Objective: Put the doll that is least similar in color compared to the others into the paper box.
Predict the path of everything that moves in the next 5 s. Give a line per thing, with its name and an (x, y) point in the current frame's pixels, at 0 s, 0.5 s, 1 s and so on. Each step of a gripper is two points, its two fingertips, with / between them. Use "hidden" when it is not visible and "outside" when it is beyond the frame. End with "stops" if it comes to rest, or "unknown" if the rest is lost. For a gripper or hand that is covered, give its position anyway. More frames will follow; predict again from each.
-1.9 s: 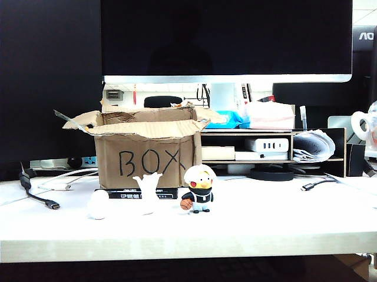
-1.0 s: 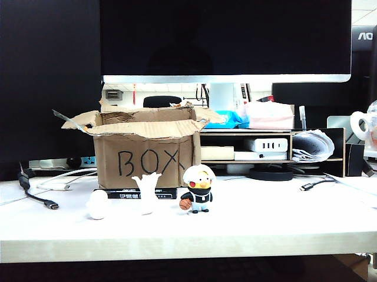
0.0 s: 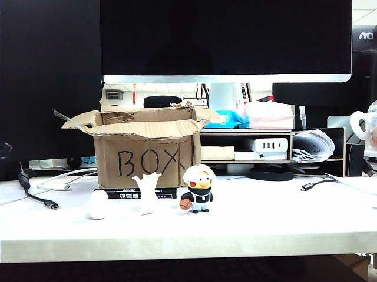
colorful chick doll with basketball: (199, 189) (199, 189) (199, 189) (199, 189) (199, 189) (201, 187) (198, 164) (183, 82) (162, 85) hidden hidden
robot's right gripper: (366, 48)/(366, 49) (243, 136)/(244, 136) (190, 147)/(226, 163) (192, 165)/(228, 175) (177, 192)/(215, 195) (189, 191)/(206, 192) (190, 184)/(207, 185) (173, 83)/(190, 89) (143, 74)/(159, 78) (136, 92)/(165, 98) (152, 90)/(154, 90)

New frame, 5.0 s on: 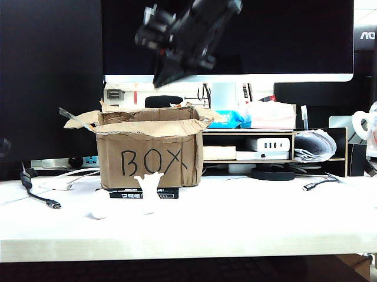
robot's left gripper: (7, 142)/(7, 142) (5, 130)/(5, 130) outside outside outside stops
robot's right gripper: (153, 87)/(154, 87) (160, 77)/(160, 77) (184, 34)/(185, 35) outside (247, 14)/(248, 14) (248, 18)/(249, 18) (283, 23)/(284, 23) outside outside outside outside

